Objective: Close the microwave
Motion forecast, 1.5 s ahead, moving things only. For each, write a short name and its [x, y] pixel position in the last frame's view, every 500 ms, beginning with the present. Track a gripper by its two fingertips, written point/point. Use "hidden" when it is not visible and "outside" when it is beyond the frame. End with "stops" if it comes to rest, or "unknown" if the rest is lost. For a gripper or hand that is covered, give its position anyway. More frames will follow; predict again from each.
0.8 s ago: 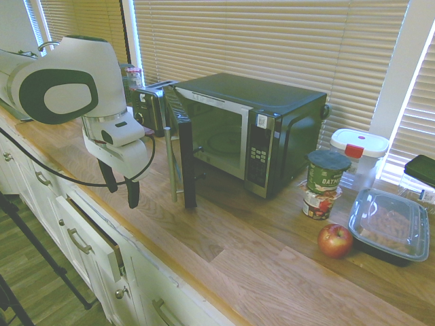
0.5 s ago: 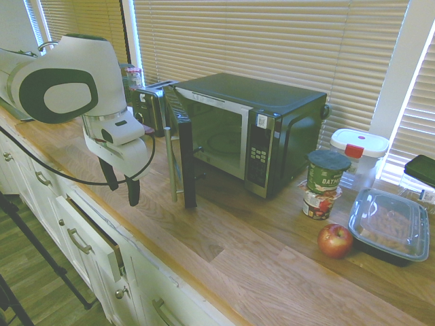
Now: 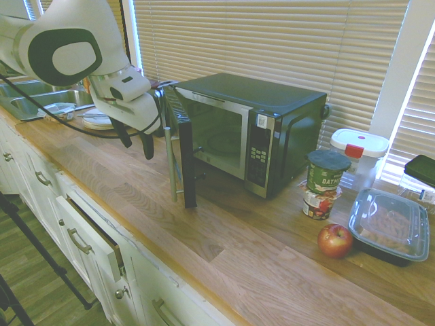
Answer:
microwave door: [179, 143] [188, 142] [205, 135] [207, 133]
robot gripper: [128, 147]/[150, 159] [170, 126]/[191, 138] [202, 125]/[222, 136] [202, 129]/[222, 141]

